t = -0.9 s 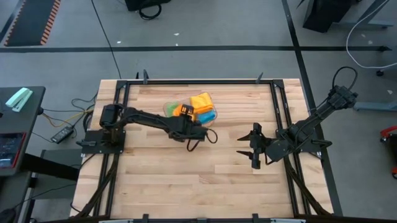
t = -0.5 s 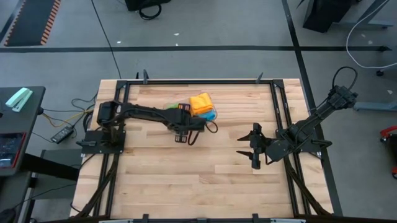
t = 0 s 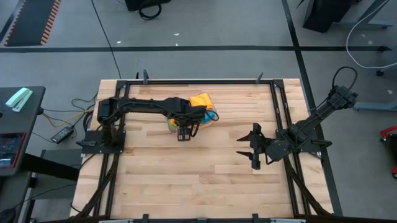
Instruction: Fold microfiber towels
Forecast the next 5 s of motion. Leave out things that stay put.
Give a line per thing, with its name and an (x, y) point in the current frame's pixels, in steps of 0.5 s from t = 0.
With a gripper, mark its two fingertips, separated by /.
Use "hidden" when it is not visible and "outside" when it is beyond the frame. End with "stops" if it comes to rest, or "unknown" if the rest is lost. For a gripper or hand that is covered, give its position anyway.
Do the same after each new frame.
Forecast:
robot's left gripper: (186, 121)/(186, 131) (185, 124)/(186, 131) (186, 122)/(187, 129) (190, 118)/(191, 126) (195, 127)/(195, 132) (186, 126)/(186, 130) (175, 127)/(175, 130) (172, 131)/(172, 133) (162, 126)/(162, 127) (156, 126)/(156, 126) (156, 128)/(156, 128)
robot's right gripper: (236, 152)/(237, 140) (236, 152)/(237, 141) (236, 152)/(237, 141) (237, 153)/(238, 142) (240, 151)/(238, 141) (246, 144)/(244, 138) (251, 134)/(249, 129) (254, 129)/(253, 125) (257, 129)/(256, 127) (249, 127)/(248, 125) (245, 117)/(245, 115)

